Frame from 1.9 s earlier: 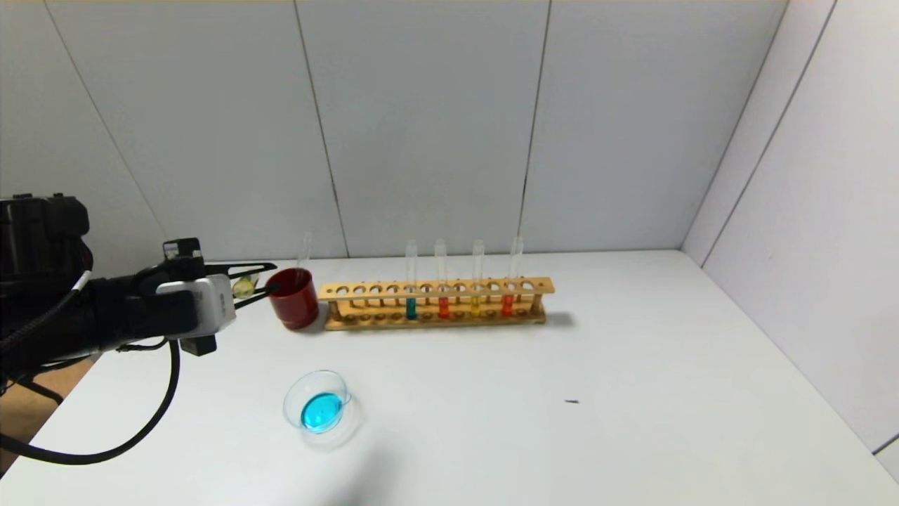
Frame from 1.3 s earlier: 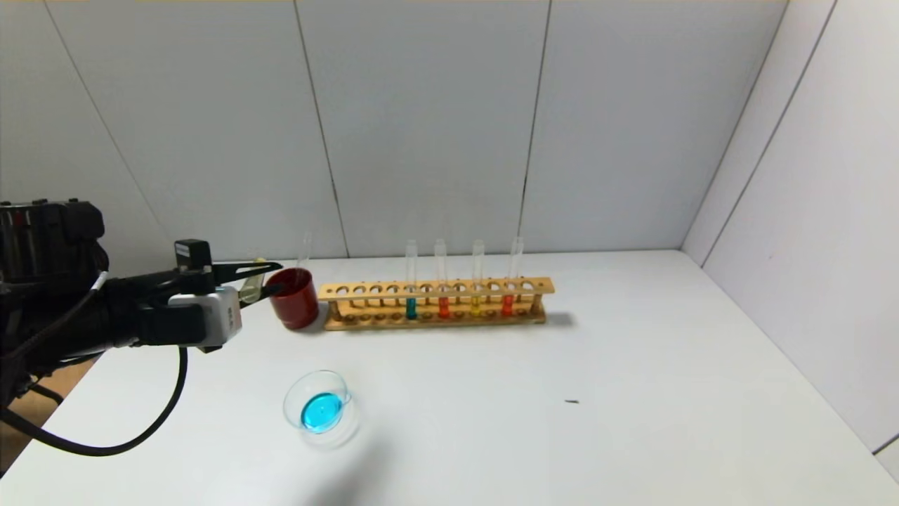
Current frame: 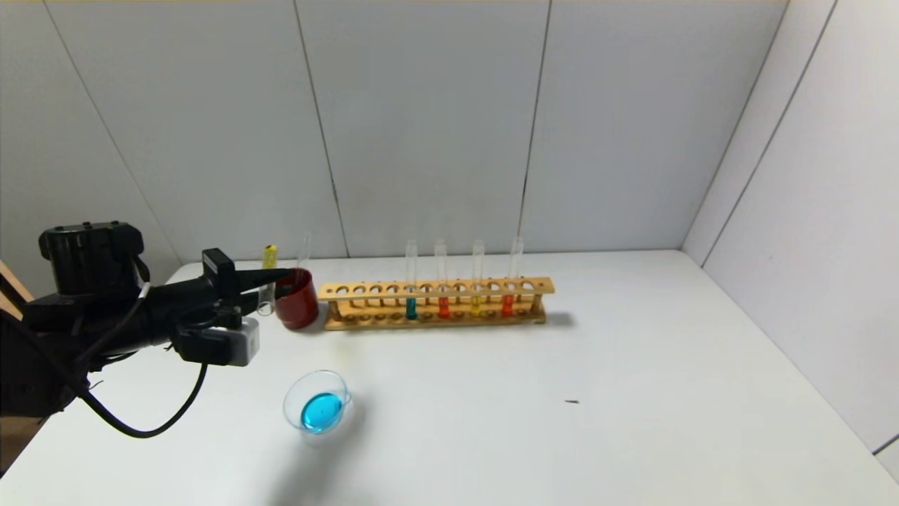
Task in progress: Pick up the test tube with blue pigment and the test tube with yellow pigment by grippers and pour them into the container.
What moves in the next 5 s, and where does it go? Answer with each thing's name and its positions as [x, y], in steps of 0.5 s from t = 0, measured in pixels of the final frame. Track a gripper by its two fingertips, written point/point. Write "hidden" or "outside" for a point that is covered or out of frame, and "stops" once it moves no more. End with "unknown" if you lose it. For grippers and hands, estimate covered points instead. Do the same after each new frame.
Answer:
test tube with yellow pigment: [267, 280] [272, 288] [274, 291] [275, 292] [278, 294] [283, 296] [287, 294] [286, 287] stops
robot's left gripper: [286, 272]/[286, 282] [292, 283]/[291, 293] [292, 284]/[291, 294] [295, 287]/[294, 296] [294, 290]/[292, 299] [303, 294]/[300, 304] [304, 294]/[301, 303] [304, 281]/[301, 290] stops

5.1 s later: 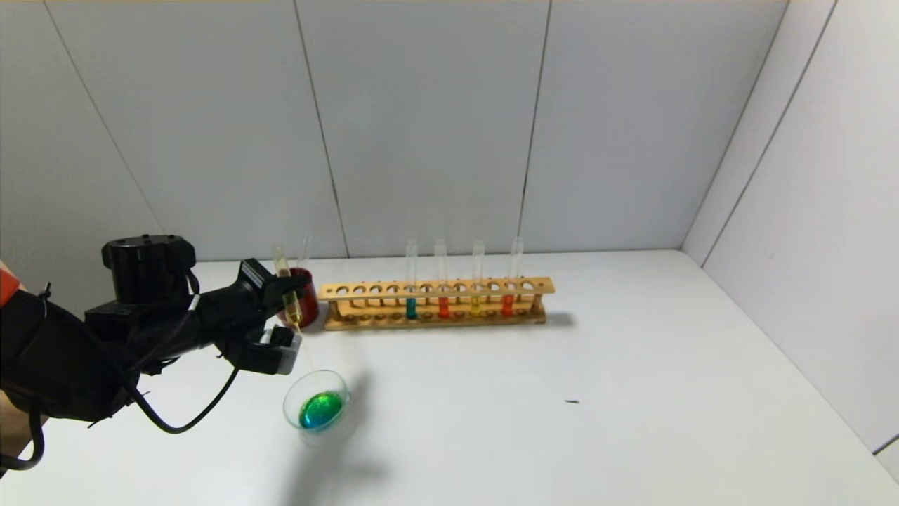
test tube with yellow pigment: [287, 285] [280, 280] [273, 274] [264, 265] [245, 241] [227, 218] [232, 219] [234, 201] [243, 221] [253, 251] [263, 281]
robot's left gripper: [304, 280]/[302, 288] [305, 277]/[303, 286] [304, 277]/[302, 286] [274, 246]/[278, 257] [241, 206]/[251, 214] [235, 193]/[245, 198] [239, 195]/[249, 198] [242, 193]/[252, 199] [263, 196]/[271, 206] [284, 233]/[289, 245] [280, 270]/[283, 281]

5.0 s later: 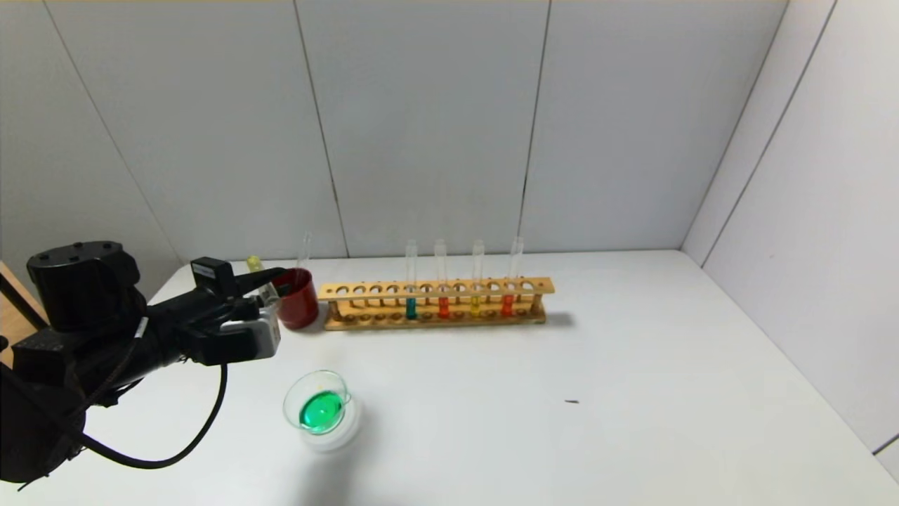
test tube with yellow pigment: [263, 281] [269, 295] [272, 304] [272, 307] [271, 308] [270, 304] [272, 302] [269, 296] [264, 287] [254, 278] [215, 247]
robot's left gripper: [280, 270]/[283, 281] [287, 287]/[287, 297] [290, 298]/[289, 308] [292, 303]/[290, 312] [290, 305]/[288, 314] [289, 300]/[286, 308] [291, 300]/[288, 308] [288, 294]/[284, 301] [284, 287]/[280, 294] [275, 275]/[272, 284] [222, 228]/[229, 239]

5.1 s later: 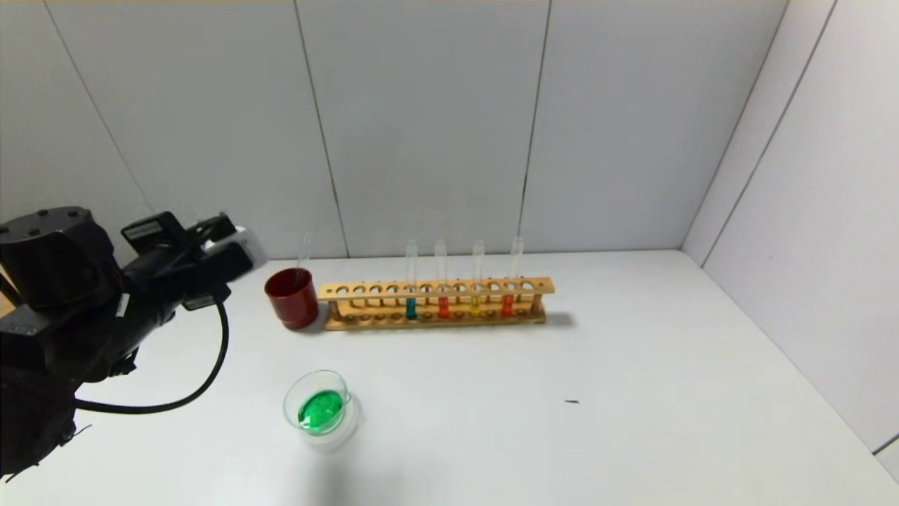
test tube with yellow pigment: [209, 243] [203, 183] [225, 218] [237, 225] [252, 236] [267, 248] [279, 260] [283, 266] [289, 274] stops
robot's left gripper: [214, 219]/[223, 229] [202, 152]/[216, 156] [222, 192]/[234, 194] [234, 201]/[245, 202] [256, 217]/[265, 218] [269, 228]/[278, 229] [277, 239]/[286, 239] [279, 244]/[287, 244] [271, 242]/[299, 243] [254, 230]/[306, 232] [186, 164]/[255, 166]

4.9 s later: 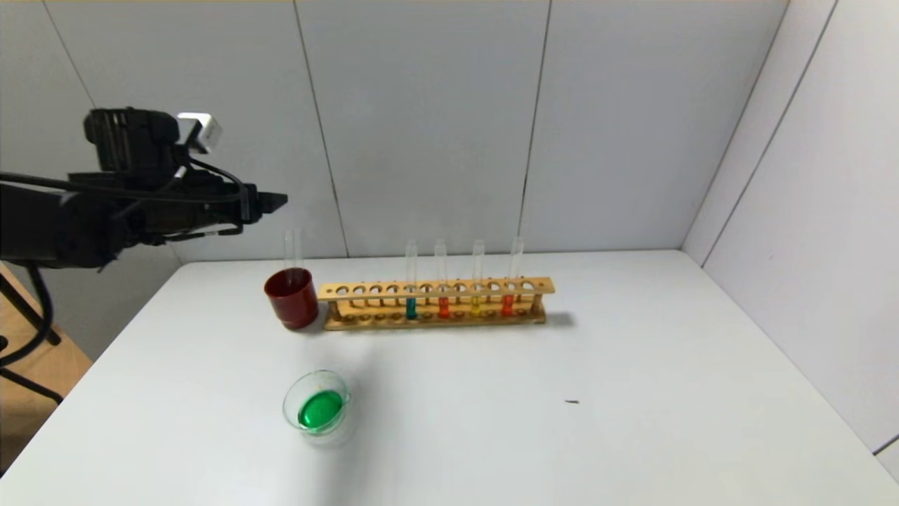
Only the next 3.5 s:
robot's left gripper: [216, 185]/[277, 187] [58, 156]/[158, 165] outside/[25, 282] outside outside outside outside outside

